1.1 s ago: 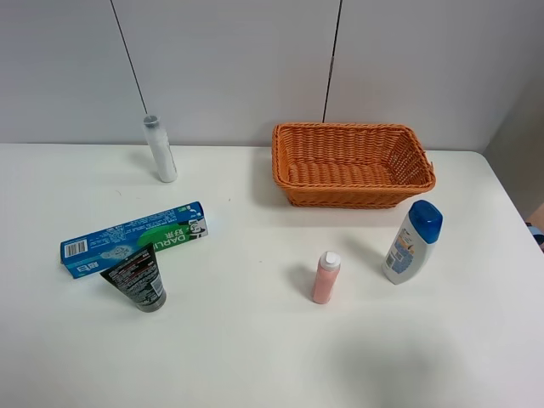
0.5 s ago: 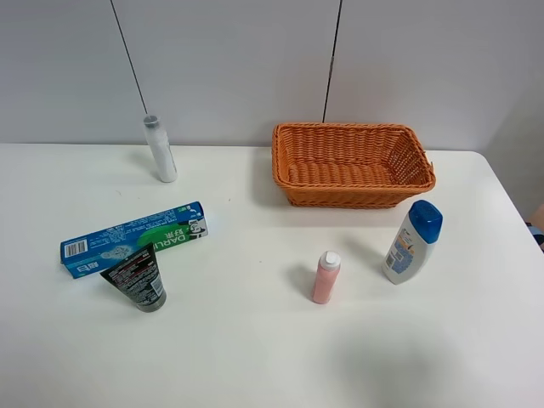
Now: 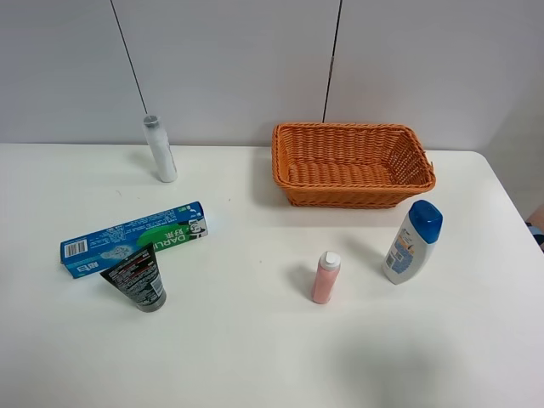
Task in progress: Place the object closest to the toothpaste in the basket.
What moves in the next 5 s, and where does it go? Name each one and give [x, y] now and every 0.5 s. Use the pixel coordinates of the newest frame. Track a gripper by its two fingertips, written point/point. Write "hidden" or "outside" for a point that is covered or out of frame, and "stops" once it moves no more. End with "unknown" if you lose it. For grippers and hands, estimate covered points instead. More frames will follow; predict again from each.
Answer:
black face wash tube: [139, 279] [139, 279] [139, 279] [139, 279] [139, 279] [139, 279] [139, 279] [138, 275] [161, 141] [216, 144] [274, 159]
black robot gripper: outside [117, 235]/[78, 261] [142, 251]/[109, 278] [153, 258]/[125, 288] [153, 260]/[125, 290] [155, 266]/[129, 294] [159, 272]/[135, 299] [153, 272]/[152, 292] [176, 142]/[174, 164] [228, 126]/[229, 147] [283, 122]/[287, 141]

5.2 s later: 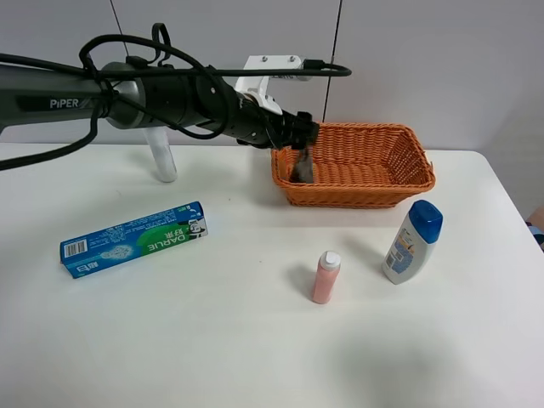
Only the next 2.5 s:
black face wash tube: [302, 167] [329, 173] [343, 178] stops

